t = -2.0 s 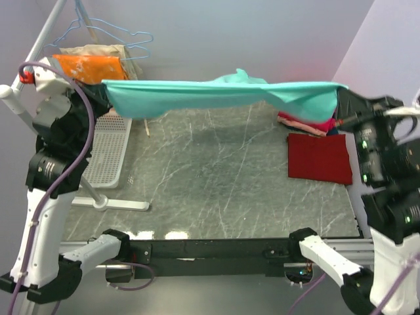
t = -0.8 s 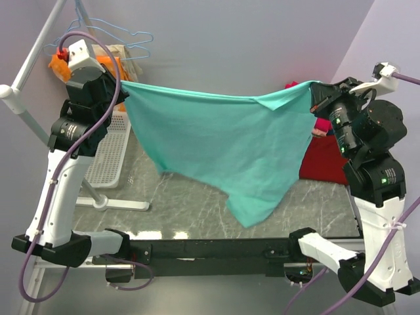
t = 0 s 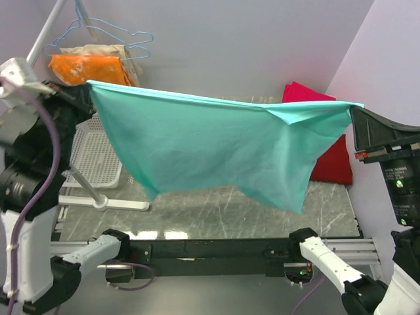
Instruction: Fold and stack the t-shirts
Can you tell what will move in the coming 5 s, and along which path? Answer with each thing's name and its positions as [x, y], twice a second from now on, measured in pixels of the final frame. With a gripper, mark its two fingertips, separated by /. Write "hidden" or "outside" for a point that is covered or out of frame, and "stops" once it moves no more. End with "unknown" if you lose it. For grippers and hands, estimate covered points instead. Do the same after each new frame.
teal t-shirt: [219, 144] [220, 151] [224, 93] [223, 117] [221, 159] [221, 162] stops
robot's left gripper: [89, 81]/[89, 81] [147, 66]/[147, 66] [142, 57]/[142, 57] [163, 110]/[163, 110] [163, 189]/[163, 189] [148, 194]/[163, 188] [162, 158]/[176, 152] [157, 132]/[165, 128] [151, 124]/[158, 121] [153, 132]/[161, 130] [151, 126]/[159, 123]
robot's right gripper: [352, 99]/[352, 99] [287, 68]/[287, 68] [294, 57]/[294, 57] [284, 133]/[284, 133] [270, 198]/[270, 198] [276, 197]/[280, 200] [263, 168]/[264, 168] [243, 134]/[243, 134] [217, 125]/[217, 125] [208, 122]/[208, 122] [209, 133]/[209, 133]

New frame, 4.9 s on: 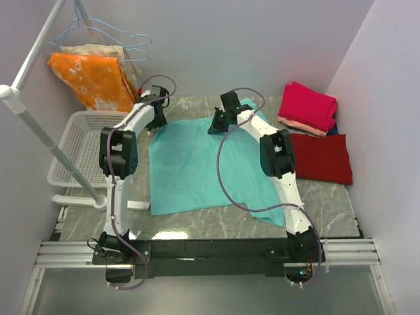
robot's left gripper: [151, 130]/[159, 127] [154, 121]/[162, 117] [157, 128]/[164, 126] [158, 128]/[158, 128] [148, 125]/[148, 125] [142, 119]/[145, 117] [147, 120]/[154, 117] [159, 141]/[168, 139] [152, 171]/[162, 167] [152, 199]/[160, 195] [149, 208]/[158, 203]
robot's right gripper: [208, 133]/[208, 133] [209, 133]/[209, 133] [210, 133]/[210, 133] [210, 133]/[210, 133] [213, 134]/[213, 134] [213, 134]/[213, 134] [218, 130]/[219, 130] [240, 103]/[260, 108] [258, 144]/[274, 148] [257, 153]/[272, 158] [253, 157]/[268, 162]

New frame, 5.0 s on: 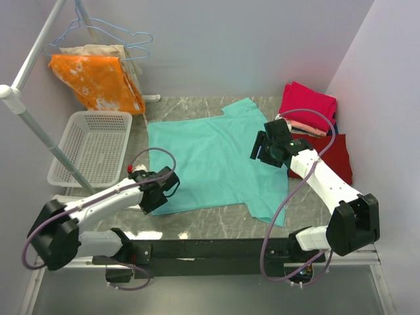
robot's left gripper: [150, 209]/[158, 203] [155, 217]/[163, 212] [151, 215]/[160, 210] [150, 217]/[159, 211] [153, 213]/[160, 210] [160, 210]/[160, 210] [159, 200]/[159, 200] [149, 194]/[149, 194] [149, 191]/[149, 191] [148, 188]/[148, 188] [144, 183]/[144, 183]
robot's right gripper: [252, 157]/[267, 162] [250, 159]/[265, 163] [248, 161]/[263, 165] [248, 162]/[263, 165] [250, 161]/[264, 165] [251, 161]/[266, 165] [258, 174]/[273, 178] [263, 204]/[275, 208] [264, 224]/[273, 228] [266, 224]/[275, 228] [265, 228]/[267, 229]

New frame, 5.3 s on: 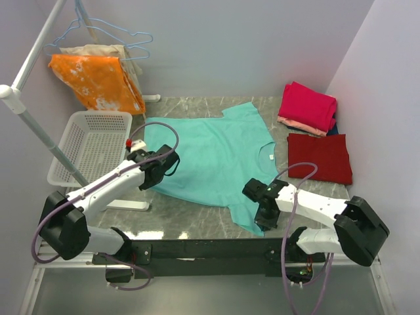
teal t-shirt: [213, 161] [213, 160] [212, 157] [211, 154] stops
robot's left gripper: [143, 183]/[143, 183] [139, 187]/[139, 187] [140, 191]/[140, 191] [143, 185]/[143, 185] [143, 175]/[143, 175] [144, 173]/[144, 173] [141, 156]/[150, 152] [141, 167]/[151, 164] stops
robot's right gripper: [263, 229]/[263, 229] [264, 211]/[264, 211] [278, 191]/[278, 191] [278, 182]/[278, 182] [275, 169]/[275, 169] [268, 162]/[268, 162] [261, 144]/[265, 146] [258, 162]/[261, 163] [244, 178]/[247, 178] [238, 158]/[240, 159] [239, 145]/[242, 146]

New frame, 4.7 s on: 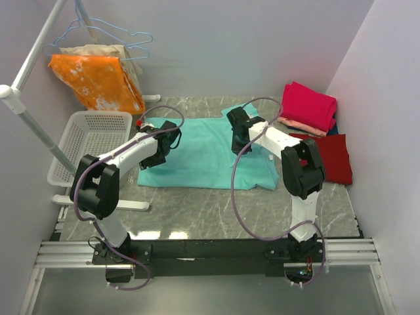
teal t-shirt: [211, 152] [211, 152] [211, 152] [211, 152] [211, 152] [211, 152] [211, 152] [211, 151] [209, 149] [207, 144] [208, 144]
robot's left gripper: [142, 168]/[152, 165] [143, 168]/[154, 165] [147, 176]/[158, 173] [149, 177]/[159, 175] [150, 178]/[160, 176] [148, 179]/[158, 177] [144, 179]/[155, 177] [146, 173]/[157, 171] [142, 173]/[152, 169] [137, 168]/[147, 164] [143, 167]/[153, 164]
robot's right gripper: [239, 154]/[239, 154] [245, 151]/[250, 152] [272, 177]/[277, 179] [272, 184]/[277, 186] [270, 189]/[271, 189] [281, 183]/[281, 183] [283, 179]/[288, 183] [269, 171]/[275, 174] [260, 171]/[265, 173] [264, 164]/[268, 165] [258, 156]/[263, 158]

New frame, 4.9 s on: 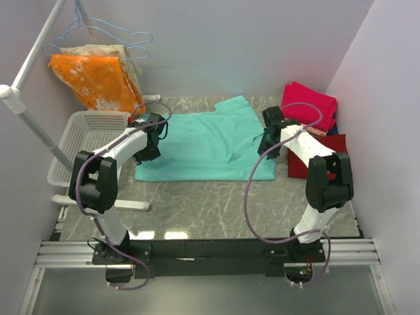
teal t-shirt: [207, 144] [209, 146] [212, 153] [216, 164] stops
robot's left gripper: [140, 164]/[150, 160] [147, 175]/[157, 172] [148, 185]/[159, 181] [148, 202]/[160, 199] [134, 144]/[146, 138] [139, 135]/[149, 131] [142, 141]/[151, 138] stops
robot's right gripper: [261, 156]/[267, 158] [257, 173]/[263, 175] [264, 187]/[270, 188] [272, 195]/[278, 196] [264, 132]/[272, 136] [247, 119]/[253, 122] [246, 121]/[252, 123] [245, 122]/[251, 124] [243, 106]/[251, 109] [255, 107]/[262, 110] [247, 113]/[252, 115]

